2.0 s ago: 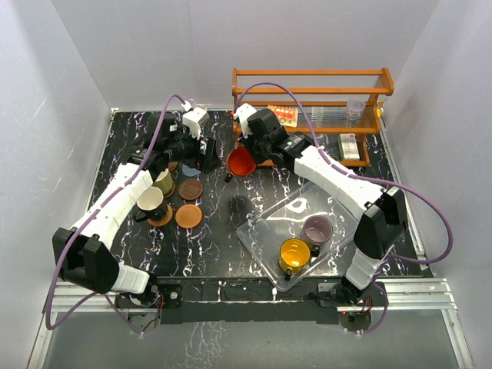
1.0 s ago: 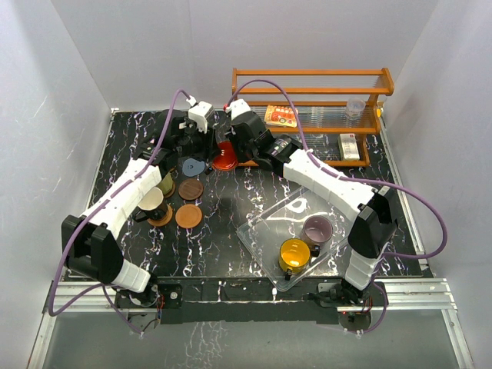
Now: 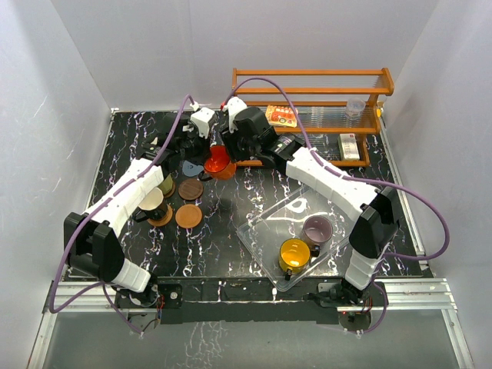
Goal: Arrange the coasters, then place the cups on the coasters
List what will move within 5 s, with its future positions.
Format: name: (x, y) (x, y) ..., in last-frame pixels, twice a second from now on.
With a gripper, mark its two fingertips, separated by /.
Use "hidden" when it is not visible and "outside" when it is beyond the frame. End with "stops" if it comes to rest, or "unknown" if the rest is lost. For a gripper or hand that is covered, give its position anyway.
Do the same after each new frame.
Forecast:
red-orange mug: (219, 163) (201, 163) (194, 159) stops
robot's left gripper: (209, 153)/(211, 154) (195, 152)/(197, 153) (184, 153)/(186, 154) (185, 151)/(187, 151) (184, 149)/(185, 149) (183, 151)/(184, 152) (182, 152)/(183, 152) (180, 150)/(185, 152) (180, 143)/(186, 146) (180, 130)/(194, 139) (187, 151)/(202, 165)
robot's right gripper: (228, 151)/(236, 146) (262, 144)/(281, 132) (287, 173)/(303, 158) (288, 182)/(303, 165) (288, 183)/(302, 165) (288, 183)/(302, 165) (288, 184)/(303, 166) (288, 187)/(302, 170) (288, 190)/(301, 173) (310, 203)/(323, 182) (319, 226)/(325, 205)

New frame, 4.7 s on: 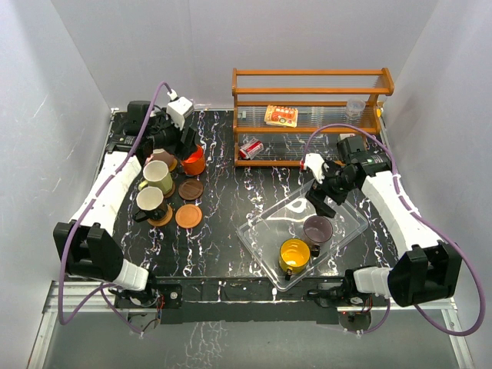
purple mug: (317, 231) (317, 231) (316, 231) (319, 209) (286, 170) (259, 160) (250, 159) (243, 158) (242, 158) (237, 161) (234, 166)
robot's left gripper: (181, 136)/(197, 148) (188, 152)/(203, 167) (189, 153)/(203, 169) (190, 153)/(204, 170) (198, 147)/(215, 163) (216, 139)/(235, 150) (227, 144)/(242, 150) (229, 147)/(238, 151) (230, 148)/(238, 151) (230, 149)/(236, 152) (227, 155)/(229, 156)
robot's right gripper: (317, 214)/(328, 191) (316, 227)/(319, 210) (316, 221)/(316, 217) (323, 207)/(323, 205) (309, 157)/(311, 155) (272, 153)/(274, 151) (258, 149)/(260, 148) (253, 152)/(255, 150) (252, 152)/(254, 151) (250, 152)/(252, 151) (241, 152)/(244, 150)

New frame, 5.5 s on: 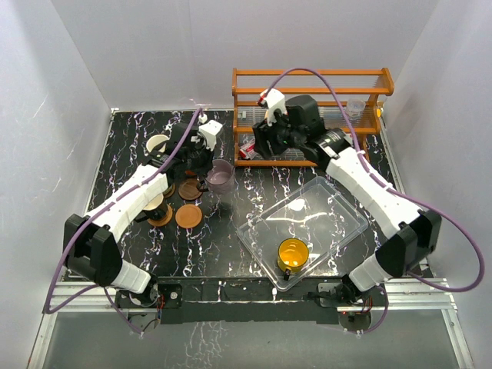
purple mug: (220, 176) (194, 180) (192, 179) stops
robot's left gripper: (210, 165)/(212, 166) (182, 170)/(184, 170) (182, 170)/(183, 171) (180, 170)/(182, 171) (181, 170)/(182, 171) (180, 171)/(182, 172) (180, 173)/(182, 173) (178, 172)/(183, 174) (178, 162)/(185, 164) (177, 150)/(193, 158) (168, 146)/(187, 156)
robot's right gripper: (255, 147)/(268, 137) (294, 166)/(309, 155) (296, 181)/(313, 169) (295, 182)/(311, 169) (295, 182)/(311, 169) (294, 182)/(311, 168) (294, 183)/(311, 169) (294, 183)/(310, 169) (295, 187)/(310, 172) (295, 221)/(303, 200) (292, 246)/(294, 225)

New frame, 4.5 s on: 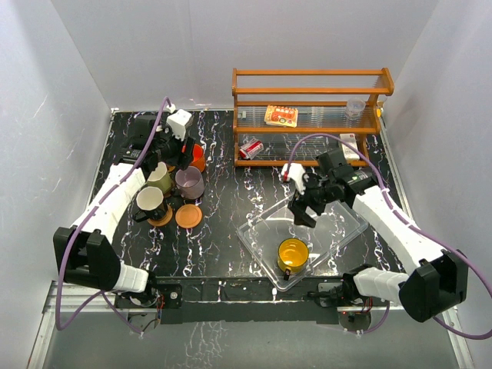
yellow mug: (294, 256) (294, 256) (294, 256) (292, 252) (277, 220) (259, 185) (249, 162) (247, 154) (244, 155) (237, 161) (235, 167)
robot's left gripper: (177, 150)/(193, 158) (168, 146)/(187, 156) (168, 148)/(187, 158) (167, 149)/(188, 159) (167, 149)/(190, 159) (177, 149)/(198, 159) (193, 150)/(212, 160) (218, 149)/(235, 158) (225, 148)/(242, 155) (229, 148)/(238, 152) (230, 155)/(232, 156)
robot's right gripper: (295, 222)/(302, 200) (292, 246)/(294, 225) (294, 243)/(296, 231) (294, 239)/(294, 237) (285, 217)/(285, 215) (267, 173)/(268, 171) (261, 155)/(263, 154) (261, 149)/(263, 148) (256, 149)/(258, 148) (249, 155)/(251, 154) (243, 152)/(245, 150)

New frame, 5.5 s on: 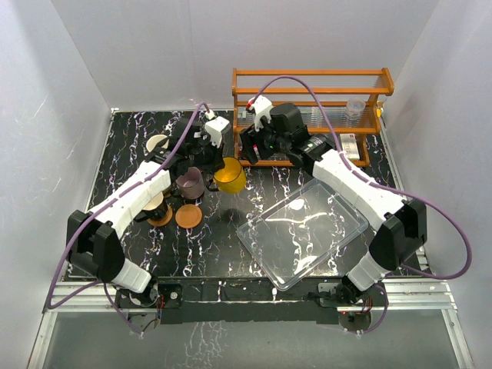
yellow mug: (229, 175) (207, 197) (192, 202) (191, 202) (190, 205) (189, 207) (188, 210) stops
robot's left gripper: (223, 164)/(224, 165) (202, 183)/(204, 184) (183, 192)/(185, 193) (182, 191)/(184, 192) (182, 195)/(184, 195) (180, 196)/(182, 197) stops
robot's right gripper: (242, 153)/(256, 142) (267, 157)/(285, 144) (286, 173)/(304, 158) (291, 180)/(308, 165) (290, 182)/(306, 166) (289, 183)/(305, 167) stops

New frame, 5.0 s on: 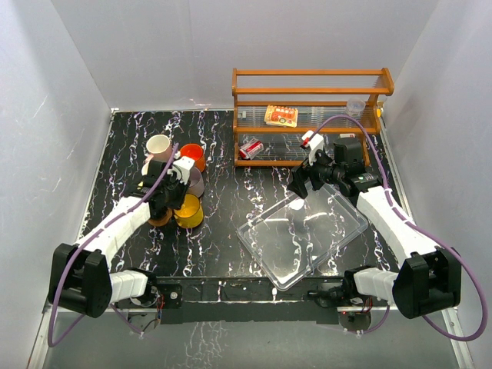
robot's left gripper: (177, 198)/(182, 200) (175, 193)/(182, 197) (175, 198)/(182, 202) (173, 197)/(180, 201) (176, 196)/(184, 201) (187, 188)/(195, 195) (212, 201)/(217, 210) (207, 205)/(210, 214) (208, 207)/(212, 217) (193, 164)/(204, 174) (137, 130)/(168, 135)
robot's right gripper: (288, 186)/(305, 168) (288, 186)/(304, 169) (288, 186)/(304, 169) (288, 187)/(304, 169) (288, 187)/(304, 169) (288, 187)/(304, 169) (292, 184)/(310, 167) (292, 184)/(310, 167) (293, 185)/(310, 168) (304, 171)/(327, 156) (318, 142)/(347, 131)

